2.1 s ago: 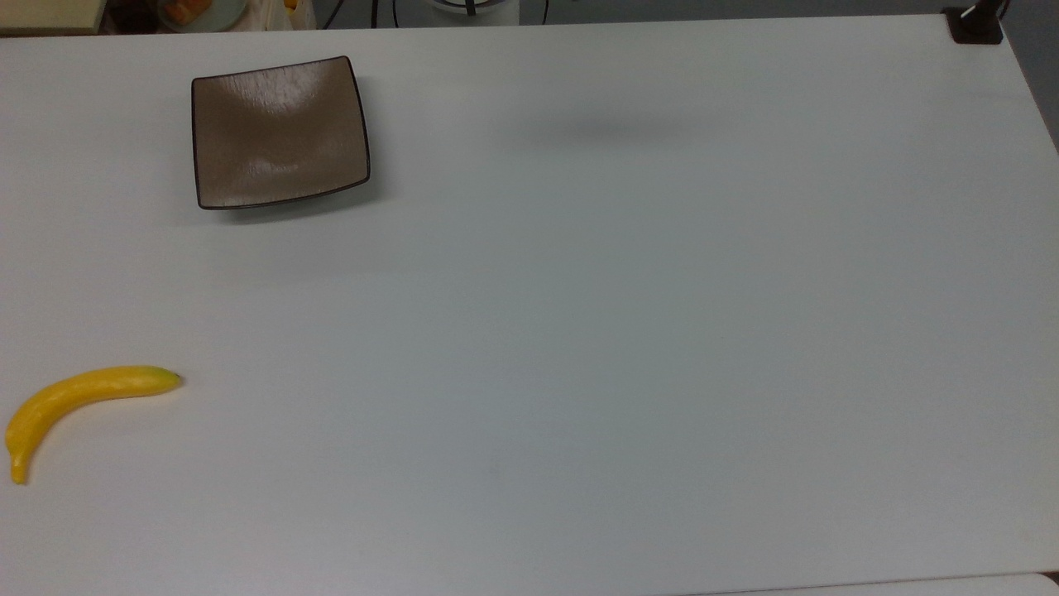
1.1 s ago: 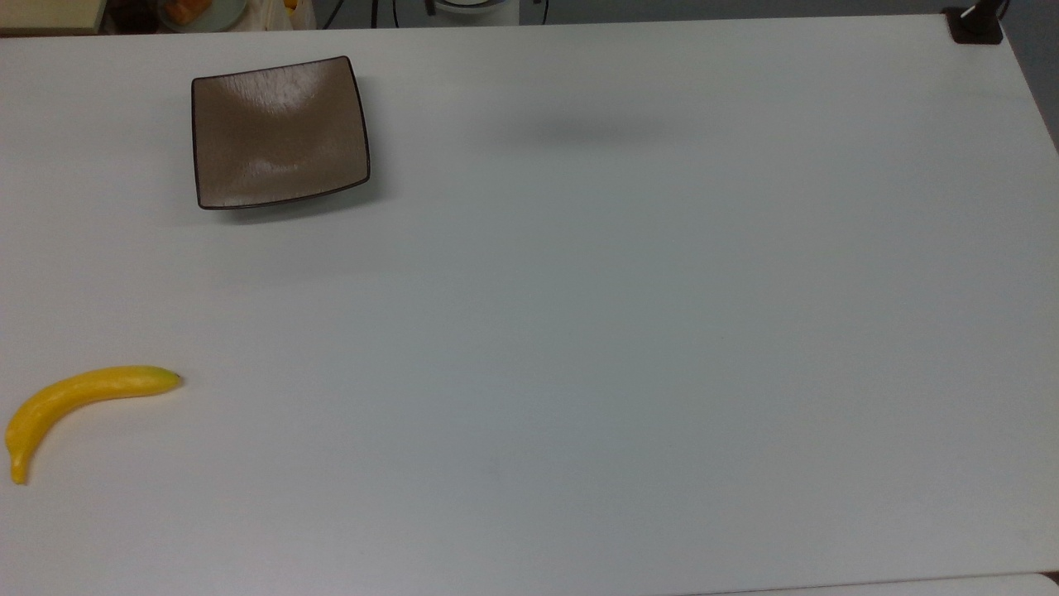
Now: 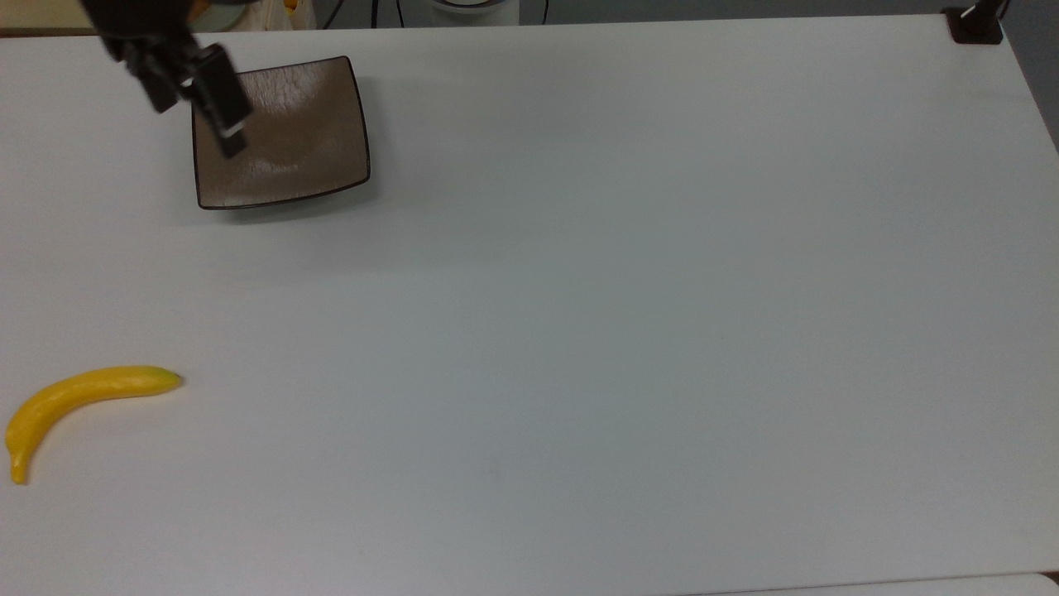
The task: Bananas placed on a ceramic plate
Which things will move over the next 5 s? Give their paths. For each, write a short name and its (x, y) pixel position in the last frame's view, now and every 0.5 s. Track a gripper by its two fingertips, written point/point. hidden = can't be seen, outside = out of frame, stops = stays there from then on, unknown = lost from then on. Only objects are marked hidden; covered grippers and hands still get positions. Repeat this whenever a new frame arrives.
yellow banana: (79, 402) (79, 402) (79, 402) (79, 402) (79, 402) (79, 402) (79, 402) (82, 404) (90, 409) (55, 379) (69, 296)
gripper: (168, 108)/(232, 149) (62, 183)/(100, 233) outside/(10, 280) outside/(18, 340) (34, 333)/(64, 382) (72, 368)/(105, 414) (70, 370)/(103, 413) (78, 382)/(101, 410) (81, 390)/(95, 405) (43, 372)/(57, 388) (50, 283)/(64, 298)

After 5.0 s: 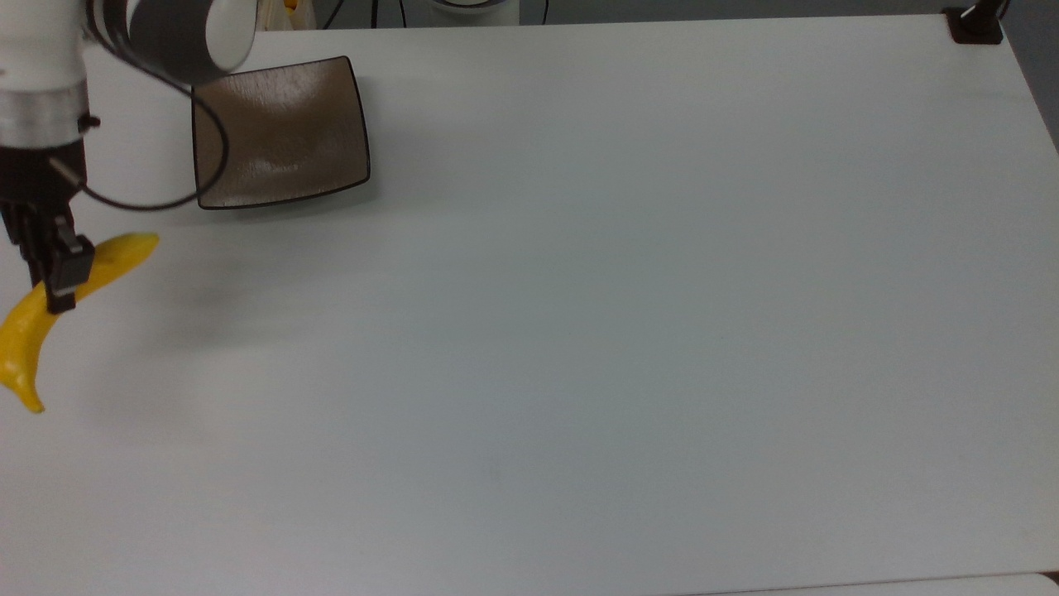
yellow banana: (61, 305) (160, 192) (253, 116) (269, 72) (254, 62) (251, 65) (263, 83) (276, 101) (291, 114) stops
gripper: (47, 290)/(62, 306) (147, 181)/(164, 193) (236, 113)/(252, 123) (252, 69)/(264, 80) (246, 60)/(252, 69) (251, 67)/(253, 74) (264, 87)/(264, 94) (273, 99)/(274, 106) (270, 94)/(289, 111) (281, 83)/(335, 103) (337, 52)/(420, 58)

